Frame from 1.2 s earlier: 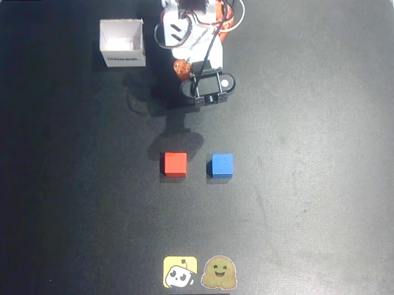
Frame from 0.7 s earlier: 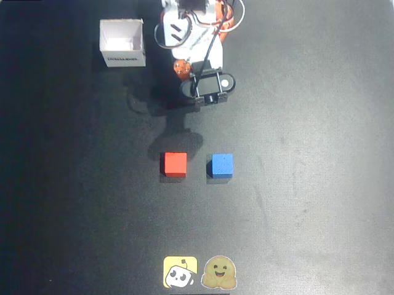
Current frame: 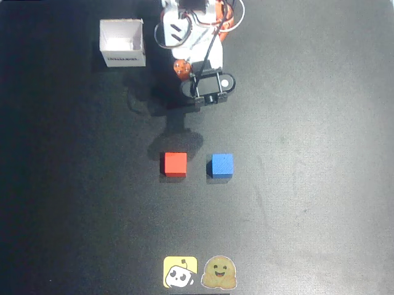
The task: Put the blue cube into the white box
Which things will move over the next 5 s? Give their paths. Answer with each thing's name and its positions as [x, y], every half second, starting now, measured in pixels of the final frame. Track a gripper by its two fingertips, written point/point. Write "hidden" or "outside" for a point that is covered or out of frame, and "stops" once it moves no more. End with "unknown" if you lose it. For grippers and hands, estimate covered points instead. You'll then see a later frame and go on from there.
blue cube: [222, 166] [222, 166] [222, 166] [222, 166] [222, 166] [223, 166] [224, 166] [185, 133] [136, 85] [110, 35] [116, 29]
gripper: [196, 107]/[196, 107] [196, 107]/[196, 107] [198, 105]/[198, 105] [219, 137]/[219, 136] [233, 160]/[227, 140] [235, 174]/[229, 154] [235, 180]/[233, 169] [219, 154]/[220, 142] [122, 100]/[131, 91] [98, 42]/[109, 35] [107, 37]/[119, 31]

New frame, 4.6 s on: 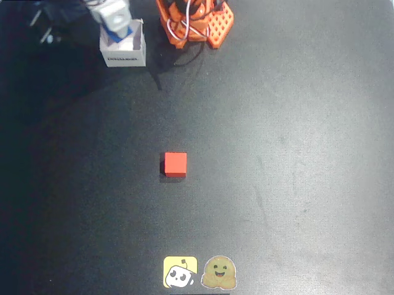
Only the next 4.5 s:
blue cube: [118, 29] [115, 29] [128, 42] stops
gripper: [104, 37]/[115, 31] [104, 37]/[115, 30] [104, 39]/[117, 29] [93, 58]/[94, 58] [152, 156]/[152, 156] [194, 156]/[194, 156] [201, 143]/[201, 143] [200, 130]/[200, 130] [194, 112]/[194, 112] [193, 106]/[193, 106]

